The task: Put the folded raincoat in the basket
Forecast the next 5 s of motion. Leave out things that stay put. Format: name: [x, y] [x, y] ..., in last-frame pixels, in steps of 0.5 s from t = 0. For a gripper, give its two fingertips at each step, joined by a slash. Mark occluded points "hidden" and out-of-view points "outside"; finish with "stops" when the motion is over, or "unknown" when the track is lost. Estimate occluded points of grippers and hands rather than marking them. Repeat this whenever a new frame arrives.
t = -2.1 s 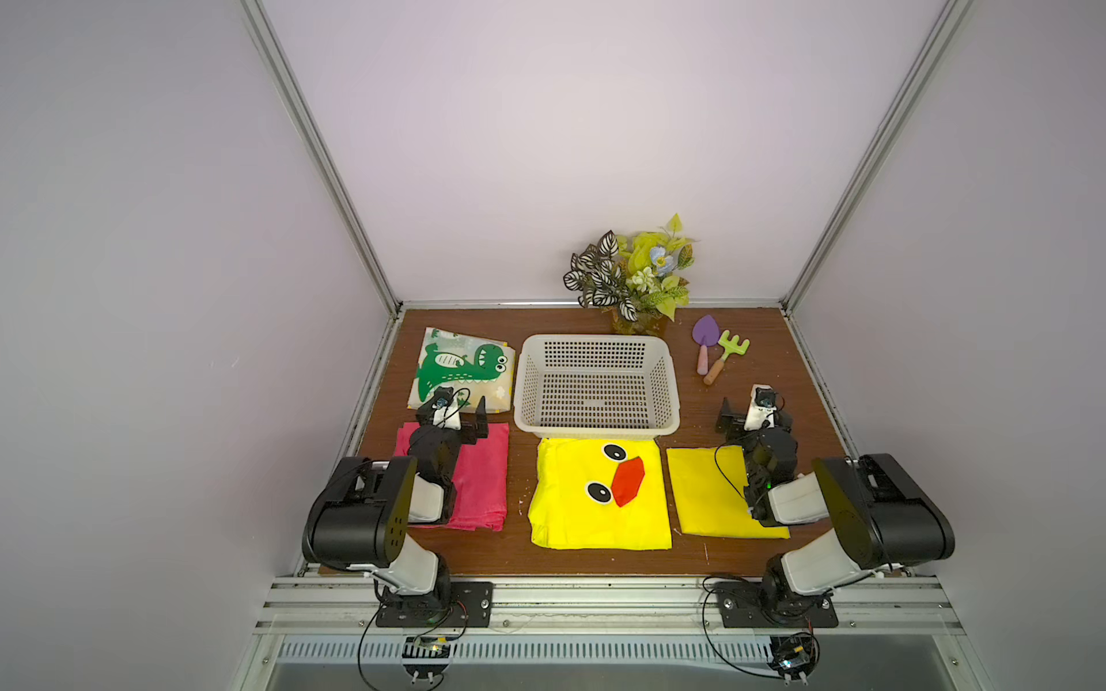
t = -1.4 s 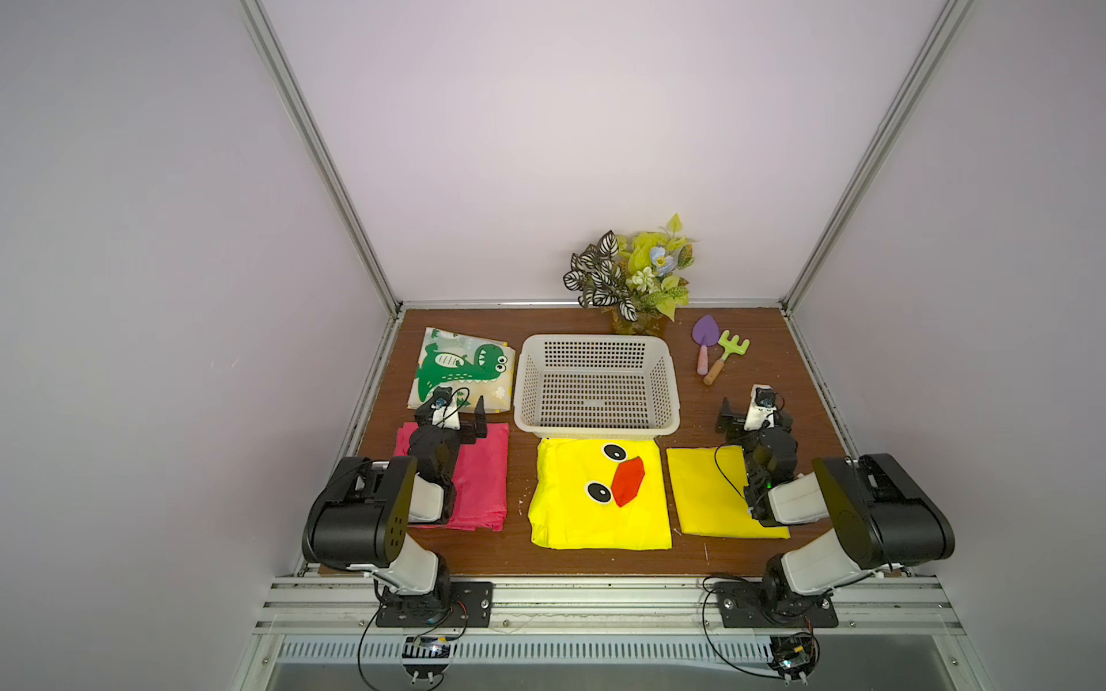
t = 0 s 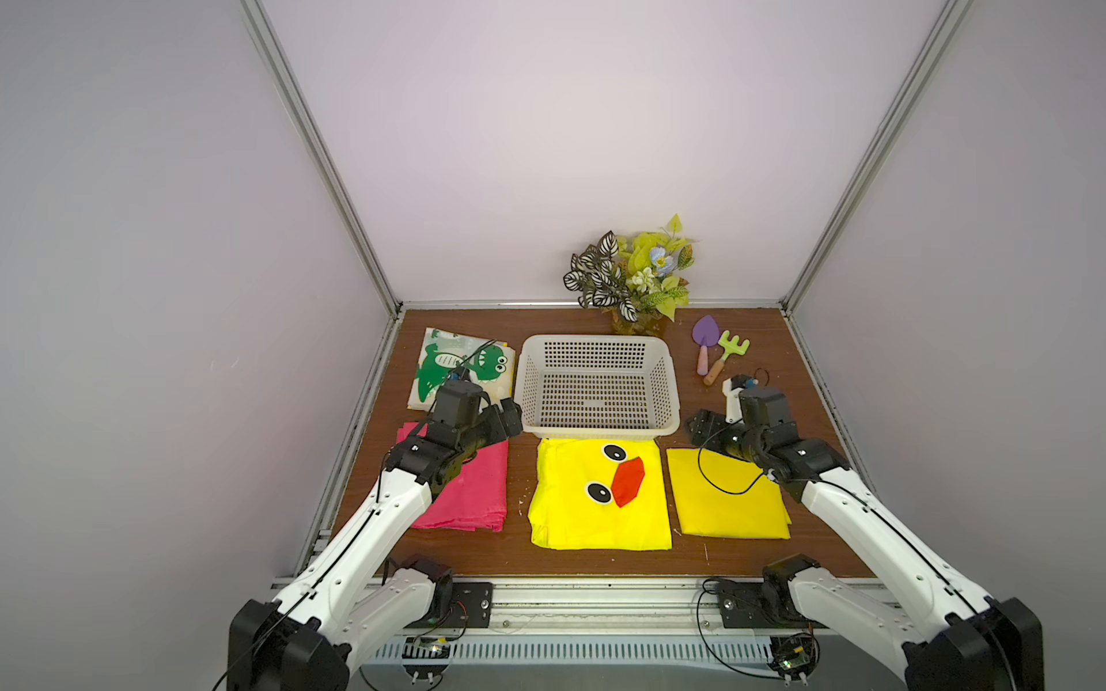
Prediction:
yellow duck-face raincoat: [600, 494] [600, 494] [600, 494] [600, 494] [600, 494] [597, 495] [594, 496] [595, 494] [597, 484] [598, 471] [602, 445]
robot's left gripper: [479, 421]/[519, 408] [512, 462]/[553, 456] [513, 487]/[551, 482] [522, 494]/[560, 489] [527, 491]/[565, 487] [535, 493]/[564, 491] [556, 494]/[558, 494] [558, 484]/[559, 484] [556, 473]/[557, 473] [554, 465]/[555, 465] [552, 450]/[553, 450]
robot's right gripper: [685, 422]/[714, 431] [643, 456]/[668, 463] [634, 486]/[661, 492] [641, 501]/[670, 507] [643, 501]/[671, 508] [630, 497]/[655, 501] [640, 503]/[640, 503] [639, 498]/[639, 498] [643, 483]/[643, 483] [652, 473]/[652, 473] [653, 456]/[653, 456]

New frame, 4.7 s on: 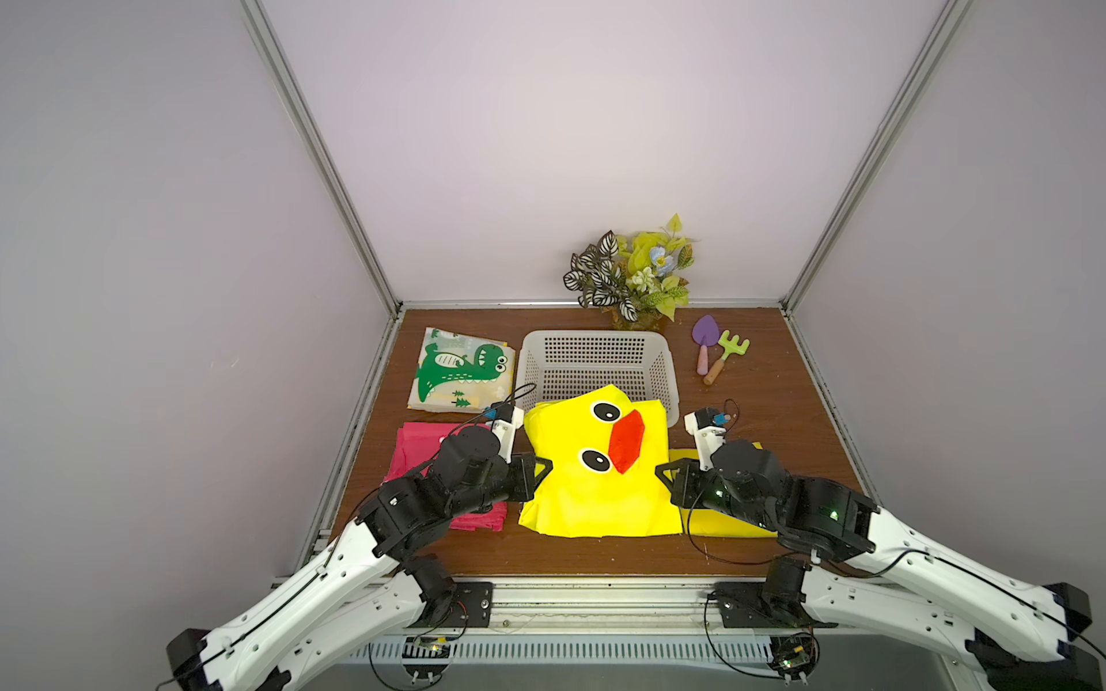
yellow duck-face raincoat: [598, 465] [605, 428] [603, 398] [599, 388] [596, 380] stops
robot's left gripper: [550, 465]/[551, 465] [560, 429]/[562, 429] [559, 399]/[560, 399] [556, 379]/[557, 379] [559, 376]/[560, 376] [558, 372]/[559, 371] [542, 367]/[576, 363] [538, 370]/[571, 366] [499, 377]/[540, 373] [487, 412]/[528, 404] [504, 435]/[543, 427]
robot's right gripper: [656, 470]/[656, 470] [656, 434]/[656, 434] [653, 399]/[653, 399] [645, 389]/[645, 389] [643, 382]/[643, 382] [636, 371]/[636, 371] [630, 368]/[643, 370] [636, 364]/[649, 368] [604, 386]/[621, 386] [618, 442]/[639, 442] [667, 491]/[696, 496]

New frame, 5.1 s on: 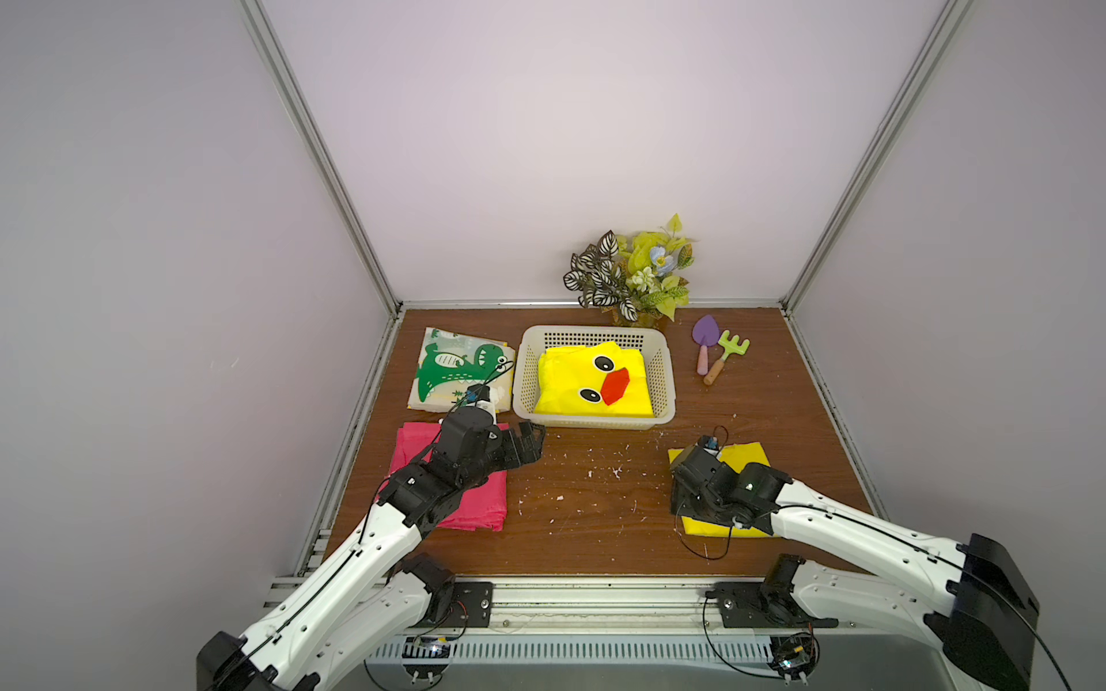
plain yellow raincoat: [729, 491] [729, 491] [708, 492] [702, 497] [698, 498] [663, 494] [610, 496] stops
robot's left gripper: [505, 437]/[544, 429] [509, 441]/[548, 433] [510, 442]/[549, 434] [518, 436]/[555, 427] [526, 437]/[562, 429] [527, 447]/[562, 439] [525, 464]/[560, 456] [526, 476]/[560, 468] [524, 490]/[560, 484] [521, 500]/[557, 495] [538, 503]/[572, 501]
robot's right gripper: [673, 497]/[702, 504] [668, 495]/[694, 502] [646, 502]/[667, 507] [654, 466]/[673, 471] [669, 505]/[685, 508] [636, 507]/[650, 510] [583, 507]/[598, 510] [582, 482]/[605, 486] [653, 479]/[679, 486] [646, 487]/[672, 493] [643, 490]/[667, 494]

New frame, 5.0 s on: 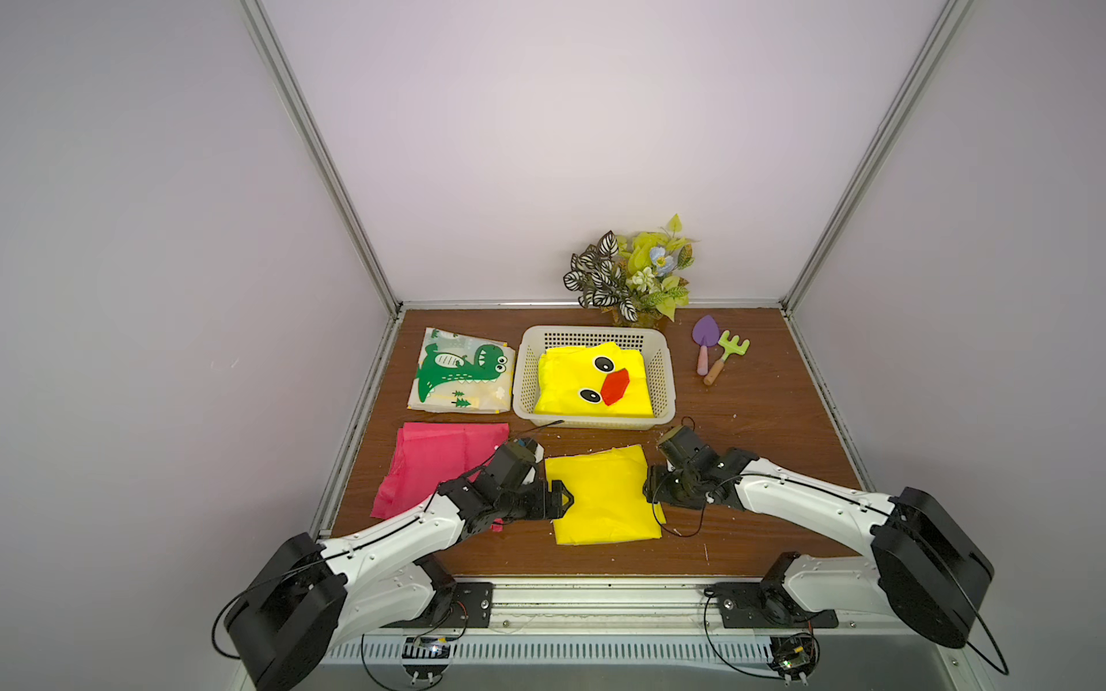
plain yellow raincoat: [603, 496] [603, 496] [600, 498] [598, 499] [598, 492] [599, 476] [600, 453] [601, 422] [598, 399] [598, 389] [594, 378]
robot's left gripper: [538, 503]/[572, 501] [550, 500]/[580, 500] [555, 500]/[568, 500] [562, 494]/[563, 494] [559, 488]/[560, 487] [559, 474]/[559, 474] [560, 450]/[561, 450] [563, 423]/[564, 423] [564, 397]/[565, 397] [567, 385]/[568, 385] [574, 370]/[575, 370]
robot's right gripper: [643, 490]/[667, 494] [634, 489]/[655, 493] [632, 495]/[644, 497] [634, 500]/[636, 500] [636, 494]/[637, 494] [640, 480]/[641, 480] [637, 453]/[638, 453] [642, 422]/[643, 423] [633, 400]/[634, 400] [629, 383]/[630, 383] [625, 370]/[626, 370]

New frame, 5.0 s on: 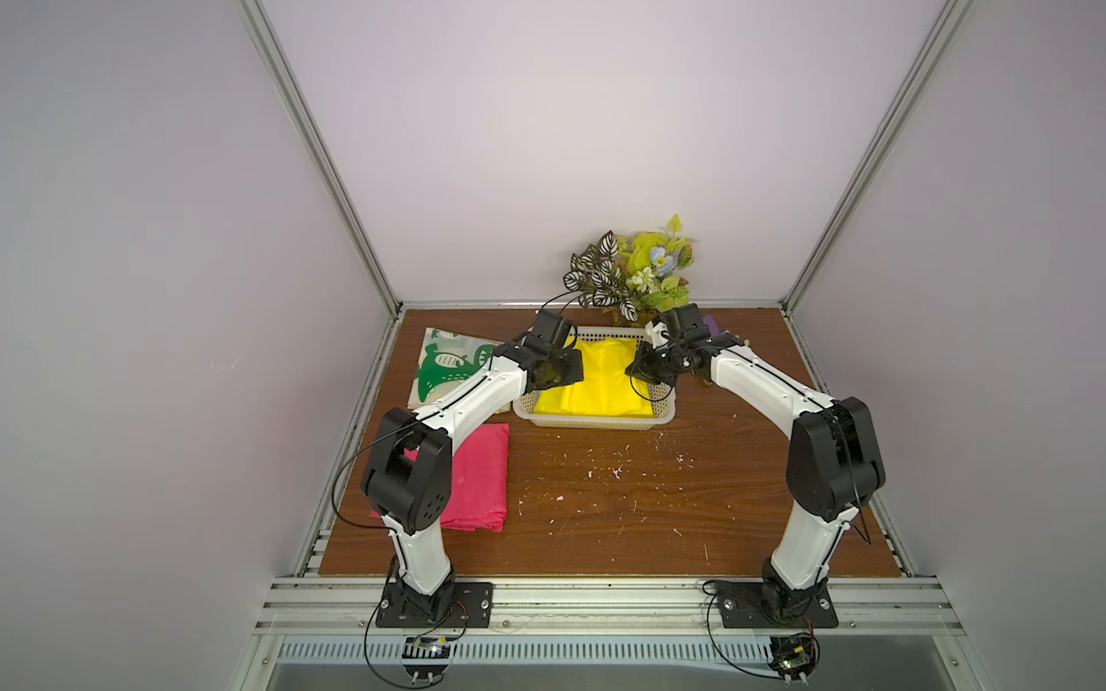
robot's left gripper: [574, 370]/[575, 370] [563, 367]/[570, 366] [542, 365]/[580, 358] [511, 343]/[554, 336] [446, 364]/[496, 352] [396, 418]/[447, 399] [373, 432]/[429, 412] [363, 449]/[418, 425] [348, 463]/[398, 436] [371, 438]/[425, 414] [387, 443]/[439, 421]
robot's right gripper: [625, 370]/[626, 370] [623, 372]/[624, 372] [617, 357]/[629, 362] [622, 347]/[634, 352] [577, 366]/[589, 368] [532, 393]/[551, 395] [489, 436]/[509, 436] [479, 460]/[501, 459] [482, 482]/[505, 480] [487, 489]/[511, 488] [482, 479]/[502, 479]

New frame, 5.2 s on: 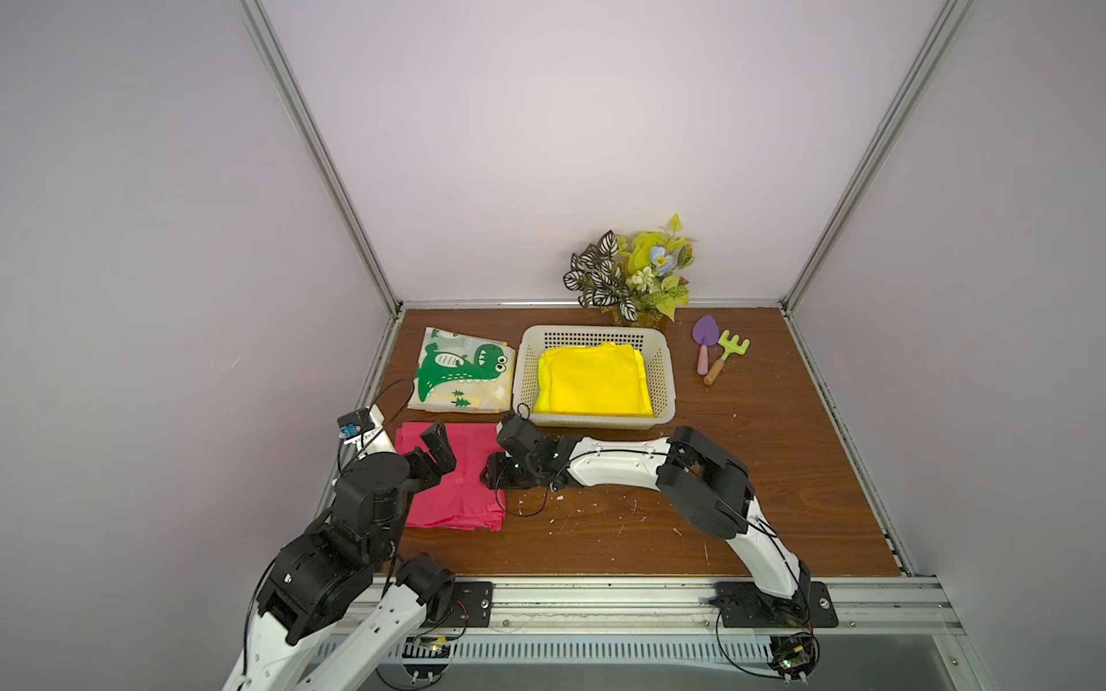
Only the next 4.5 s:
pink raincoat: [446, 477] [448, 480] [489, 491] [531, 492] [565, 491] [576, 487] [573, 485] stops
robot's left gripper: [391, 445]/[442, 423] [399, 446]/[448, 425] [419, 451]/[467, 432] [460, 450]/[506, 439] [488, 466]/[530, 458] [511, 473]/[550, 469] [517, 481]/[554, 479] [522, 486]/[551, 484] [538, 485]/[539, 485] [530, 476]/[532, 476]
robot's right gripper: [480, 479]/[496, 479] [494, 481]/[495, 481] [540, 493]/[541, 492] [583, 499]/[584, 499] [620, 498]/[621, 498] [625, 494]/[626, 494] [622, 493]/[623, 493] [619, 491]/[620, 491] stops

